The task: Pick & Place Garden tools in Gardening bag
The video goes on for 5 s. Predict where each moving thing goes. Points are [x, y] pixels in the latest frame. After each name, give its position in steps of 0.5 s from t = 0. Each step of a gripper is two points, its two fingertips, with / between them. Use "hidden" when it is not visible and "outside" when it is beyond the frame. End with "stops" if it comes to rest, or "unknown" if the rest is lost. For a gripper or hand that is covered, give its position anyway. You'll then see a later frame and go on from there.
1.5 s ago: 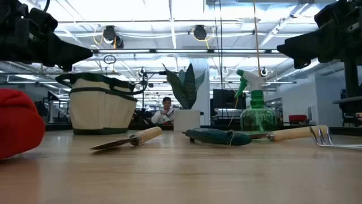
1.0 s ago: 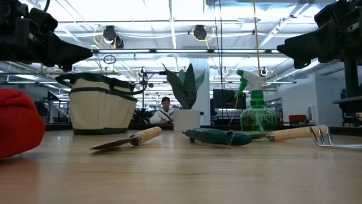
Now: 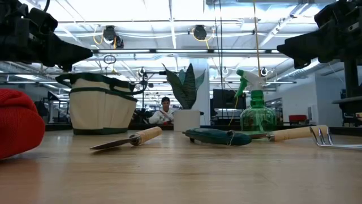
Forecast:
robot's left gripper: [92, 53]/[90, 52] [92, 53]/[90, 52] [92, 53]/[90, 52] [92, 53]/[90, 52] [92, 53]/[90, 52] [92, 52]/[90, 51] [92, 38]/[90, 35] [93, 39]/[91, 35] [101, 23]/[95, 11] [124, 40]/[125, 32] [130, 75]/[135, 73]
robot's right gripper: [287, 56]/[279, 60] [287, 56]/[279, 60] [286, 56]/[279, 60] [287, 56]/[279, 60] [287, 56]/[279, 60] [285, 44]/[278, 50] [284, 31]/[277, 36] [271, 39]/[267, 45] [260, 29]/[255, 39] [257, 26]/[252, 36] [257, 29]/[252, 38]

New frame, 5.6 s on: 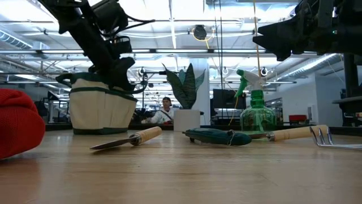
beige and green gardening bag: [103, 104] [117, 104] [126, 101] [128, 101] [128, 101] [128, 101] [128, 101] [128, 101] [128, 101] [135, 102] [146, 102]
green spray bottle: [256, 108] [256, 108] [256, 108] [256, 108] [256, 108] [256, 108] [255, 108] [237, 85] [199, 28] [179, 22] [171, 52]
robot's left gripper: [126, 90]/[130, 91] [137, 84]/[137, 84] [138, 76]/[137, 76] [144, 71]/[141, 70] [140, 36]/[135, 33] [136, 26]/[132, 23] [135, 30]/[130, 27] [132, 35]/[128, 31] [131, 38]/[128, 32] [133, 35]/[131, 30] [117, 56]/[113, 53]
robot's right gripper: [256, 29]/[252, 37] [256, 29]/[252, 37] [256, 33]/[251, 41] [244, 42]/[243, 47] [257, 45]/[256, 47] [259, 69]/[257, 72] [259, 87]/[256, 88] [243, 76]/[243, 77] [217, 11]/[216, 14] [183, 9]/[183, 12] [180, 46]/[181, 48]

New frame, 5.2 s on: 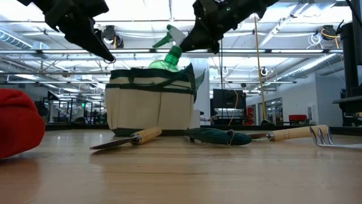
beige and green gardening bag: [150, 102] [155, 103] [162, 103] stops
green spray bottle: [167, 63] [176, 75] [182, 82] [182, 82] [179, 85] [177, 88] [175, 91] hidden hidden hidden hidden
robot's left gripper: [114, 60]/[110, 57] [131, 66]/[126, 67] [133, 71]/[128, 74] [138, 78]/[130, 82] [137, 78]/[136, 78] [138, 72]/[138, 72] [139, 76]/[138, 76] [139, 76]/[137, 76] [140, 74]/[136, 75] [130, 30]/[120, 22] [90, 53]/[73, 24]
robot's right gripper: [181, 48]/[182, 50] [188, 58]/[189, 59] [192, 65]/[193, 66] [192, 64]/[193, 65] [192, 65]/[193, 66] [195, 74]/[197, 75] [196, 75]/[198, 76] [189, 67]/[191, 70] [188, 67]/[190, 69] [187, 65]/[189, 67] [186, 64]/[187, 65]

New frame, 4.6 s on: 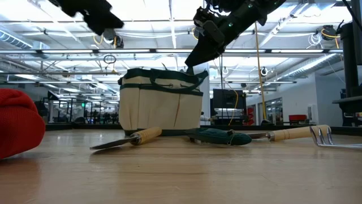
beige and green gardening bag: [161, 102] [161, 102] [161, 102] [161, 102] [161, 102] [161, 102] [161, 102] [161, 102] [159, 102] [154, 102] [150, 102]
red and black gloves: [15, 123] [15, 123] [15, 123] [14, 125] [14, 127] [41, 73] [131, 32] [152, 39] [145, 61] [139, 73] [135, 77]
robot's left gripper: [123, 24]/[110, 8] [81, 64]/[64, 36] [17, 111]/outside [2, 104]/outside outside [78, 54]/[75, 51] [144, 8]/[144, 7] [159, 20]/[159, 20] [157, 50]/[157, 50] [149, 69]/[149, 69] [146, 73]/[146, 73]

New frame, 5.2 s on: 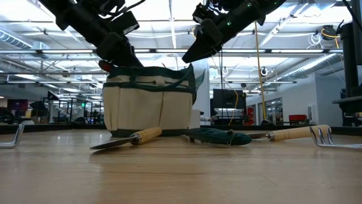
robot's left gripper: [147, 72]/[146, 73] [147, 50]/[146, 49] [144, 42]/[144, 40] [140, 51]/[140, 49] [140, 50]/[141, 48] [142, 45]/[143, 43] [144, 38]/[145, 36] [144, 38]/[145, 37] [143, 35]/[144, 34] [139, 36]/[138, 35] [113, 39]/[110, 36]
robot's right gripper: [184, 60]/[185, 62] [184, 61]/[185, 62] [184, 61]/[185, 62] [182, 58]/[182, 58] [176, 48]/[177, 48] [175, 48]/[177, 48] [184, 60]/[186, 63] [197, 62]/[199, 63] [218, 53]/[220, 57] [224, 62]/[224, 67] [237, 77]/[235, 81]

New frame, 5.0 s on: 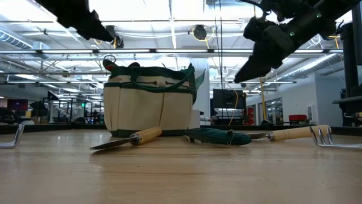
wooden-handled trowel: [281, 134] [281, 134] [281, 134] [281, 134] [268, 126] [230, 67] [208, 50] [193, 46] [178, 42] [176, 51] [175, 59]
robot's left gripper: [113, 39]/[110, 36] [107, 39]/[103, 36] [109, 40]/[106, 37] [113, 34]/[110, 31] [113, 34]/[111, 31] [119, 25]/[117, 23] [124, 29]/[122, 28] [126, 33]/[124, 32] [136, 55]/[132, 55] [136, 65]/[134, 65] [135, 67]/[133, 68]
robot's right gripper: [237, 77]/[235, 81] [282, 101]/[276, 106] [311, 121]/[298, 123] [314, 139]/[304, 138] [304, 135]/[300, 134] [252, 75]/[251, 76] [219, 44]/[218, 46] [196, 34]/[196, 36] [196, 56]/[196, 56] [197, 56]/[195, 52] [189, 50]/[186, 46]

